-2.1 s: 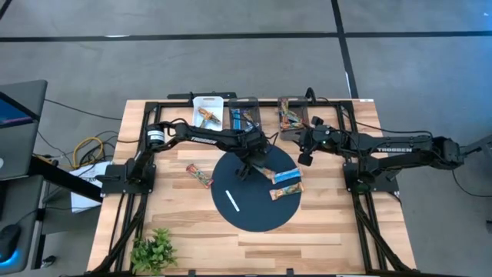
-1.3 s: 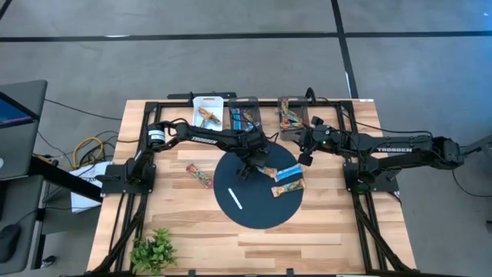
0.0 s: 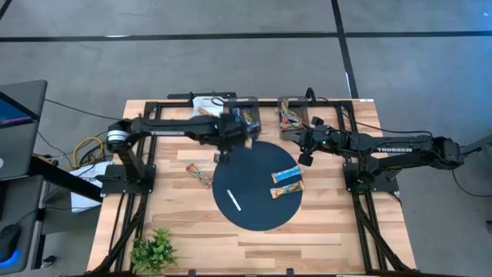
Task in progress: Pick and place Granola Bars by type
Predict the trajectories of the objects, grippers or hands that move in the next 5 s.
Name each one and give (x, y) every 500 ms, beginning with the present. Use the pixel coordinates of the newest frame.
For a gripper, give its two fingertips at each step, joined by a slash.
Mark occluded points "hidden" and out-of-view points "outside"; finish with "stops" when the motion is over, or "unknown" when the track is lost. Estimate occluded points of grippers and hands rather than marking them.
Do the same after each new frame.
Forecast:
orange granola bar: (241, 141) (215, 123) (211, 122) hidden hidden (213, 123) stops
robot's left gripper: (232, 139)/(231, 143) (203, 108)/(206, 112) (204, 116)/(206, 119) (203, 112)/(207, 118) (235, 132)/(236, 140) (233, 158)/(231, 166) (212, 164)/(210, 172) (210, 156)/(210, 165) (196, 153)/(197, 163) (191, 151)/(192, 160) (191, 150)/(192, 160)
robot's right gripper: (293, 141)/(295, 135) (293, 141)/(295, 135) (293, 141)/(295, 135) (293, 141)/(295, 135) (293, 141)/(295, 135) (289, 155)/(290, 149) (285, 158)/(285, 151) (254, 171)/(253, 163) (216, 176)/(215, 169) (203, 183)/(202, 176) (202, 180)/(200, 167)

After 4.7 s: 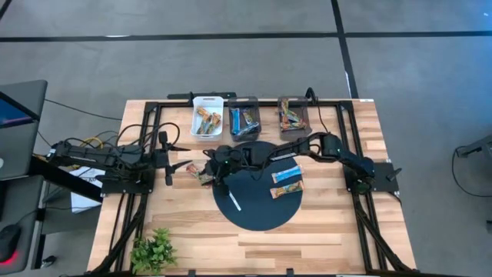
red and green granola bar: (200, 176) (200, 176) (200, 176) (200, 176) (200, 175) (199, 176) (199, 175) (198, 173) (199, 173) (201, 173) (213, 168)
robot's right gripper: (202, 185)/(200, 176) (201, 182)/(199, 169) (198, 183)/(198, 169) (201, 185)/(200, 172) (203, 185)/(202, 172) (207, 187)/(205, 174) (207, 184)/(206, 176) (207, 178)/(206, 173) (207, 177)/(207, 174) (208, 176)/(207, 173) (214, 169)/(214, 165)

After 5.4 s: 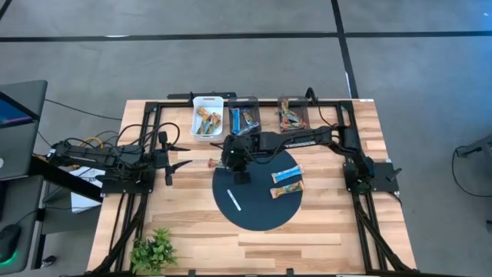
red and green granola bar: (223, 164) (238, 162) (270, 132) (289, 113) (291, 112) (292, 113) (293, 115) stops
robot's left gripper: (191, 150)/(192, 160) (191, 150)/(192, 160) (191, 150)/(192, 160) (191, 150)/(192, 160) (191, 150)/(193, 160) (193, 151)/(195, 160) (196, 151)/(198, 161) (208, 161)/(208, 171) (236, 164)/(235, 173) (271, 164)/(270, 172) (285, 174)/(283, 182)
robot's right gripper: (229, 167)/(228, 164) (245, 165)/(244, 161) (279, 134)/(281, 131) (294, 120)/(296, 118) (295, 119)/(297, 117) (294, 120)/(298, 117) (292, 119)/(300, 113) (285, 132)/(290, 123) (287, 148)/(288, 139) (304, 150)/(306, 141) (314, 153)/(316, 143)

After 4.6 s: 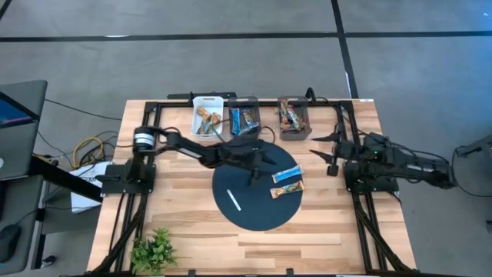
blue granola bar: (287, 174) (287, 174) (287, 174) (287, 174) (288, 174) (289, 172) (290, 169) (285, 163) (265, 148) (241, 131) (218, 113)
robot's left gripper: (276, 165)/(275, 174) (286, 174)/(283, 183) (284, 168)/(283, 180) (280, 171)/(279, 184) (279, 172)/(278, 181) (279, 171)/(279, 177) (281, 168)/(281, 173) (277, 163)/(277, 168) (274, 156)/(274, 162) (252, 148)/(253, 153) (209, 122)/(213, 125)

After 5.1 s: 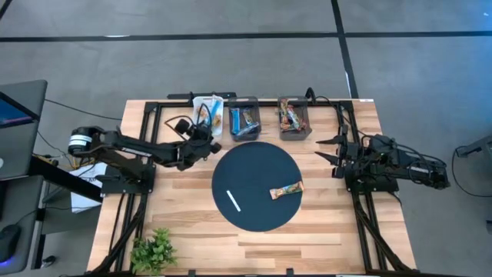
orange granola bar: (287, 190) (287, 190) (287, 190) (287, 190) (287, 190) (286, 190) (286, 190) (285, 189) (284, 189) (265, 180) (246, 173)
robot's left gripper: (206, 121)/(210, 124) (205, 117)/(210, 120) (204, 115)/(210, 120) (211, 117)/(217, 123) (232, 140)/(234, 149) (236, 149)/(235, 159) (236, 149)/(235, 159) (236, 149)/(235, 159) (236, 149)/(235, 159) (235, 149)/(235, 159) (227, 147)/(227, 157)
robot's right gripper: (315, 152)/(316, 143) (315, 152)/(316, 143) (315, 152)/(316, 143) (314, 153)/(315, 144) (304, 167)/(303, 159) (293, 189)/(290, 182) (286, 194)/(284, 187) (284, 195)/(282, 188) (281, 192)/(280, 189) (267, 186)/(266, 183) (243, 177)/(242, 173)

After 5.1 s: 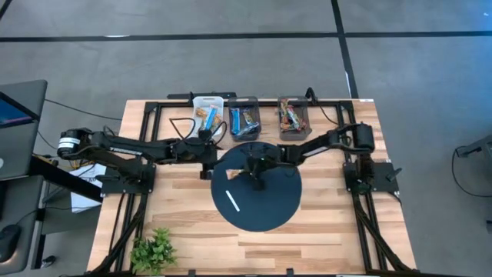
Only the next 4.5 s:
orange granola bar: (242, 172) (240, 168) (239, 168) (240, 168) (240, 168) (241, 167) (241, 167) (241, 166) (242, 160) (230, 135)
robot's left gripper: (224, 149)/(224, 159) (225, 159)/(224, 169) (236, 163)/(235, 173) (240, 159)/(240, 169) (245, 160)/(245, 169) (247, 164)/(247, 172) (246, 163)/(247, 171) (247, 164)/(247, 169) (249, 160)/(249, 164) (239, 134)/(241, 138)
robot's right gripper: (240, 175)/(240, 172) (237, 171)/(237, 165) (241, 168)/(239, 156) (260, 153)/(259, 141) (278, 150)/(278, 137) stops

